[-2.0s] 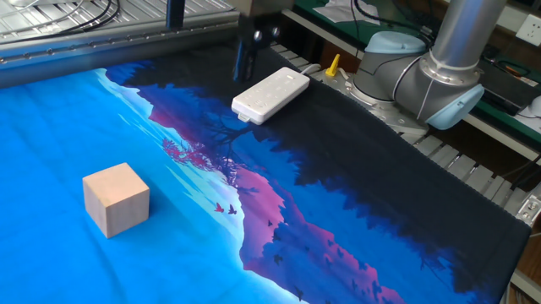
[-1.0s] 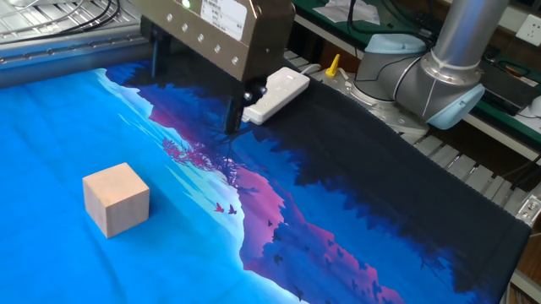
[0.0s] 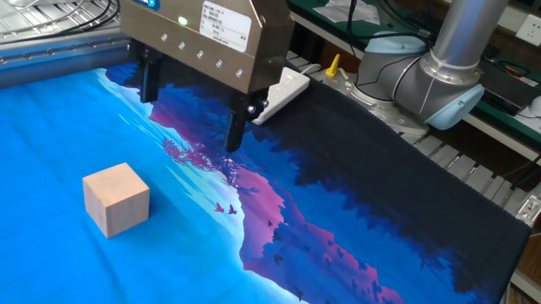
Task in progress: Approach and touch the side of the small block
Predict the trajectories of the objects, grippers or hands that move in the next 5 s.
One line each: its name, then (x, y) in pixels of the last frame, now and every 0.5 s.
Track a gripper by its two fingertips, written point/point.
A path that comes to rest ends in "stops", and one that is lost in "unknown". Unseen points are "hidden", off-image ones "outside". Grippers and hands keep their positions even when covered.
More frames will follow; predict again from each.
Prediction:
gripper: (224, 143)/(158, 108) (206, 140)/(150, 98) (175, 119)/(171, 116) (199, 141)/(145, 102) (208, 152)/(132, 103) (179, 136)/(149, 115) (173, 133)/(145, 111) (173, 133)/(146, 111) (178, 136)/(167, 127) (172, 141)/(168, 137) (170, 143)/(166, 140)

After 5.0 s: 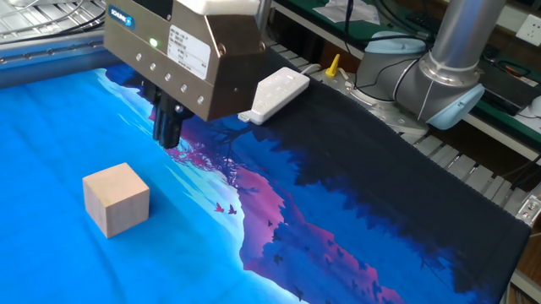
gripper: (169, 144)/(165, 141) (156, 161)/(152, 157) (144, 189)/(140, 185) (144, 192)/(140, 188) (152, 189)/(149, 186) (160, 188)/(156, 185) (168, 189)/(164, 185) (177, 191)/(173, 188) (176, 191)/(172, 187) (178, 178)/(175, 175) (166, 184)/(162, 180)

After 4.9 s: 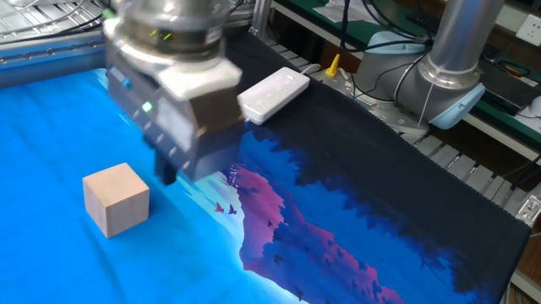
gripper: (170, 180)/(166, 176) (139, 209)/(136, 205) (129, 232)/(126, 228) (141, 234)/(138, 230) (138, 232)/(135, 228) (134, 229)/(131, 225) (130, 225)/(127, 221) (131, 226)/(128, 222) (140, 213)/(137, 209) (138, 186)/(135, 183) (133, 183)/(130, 180)

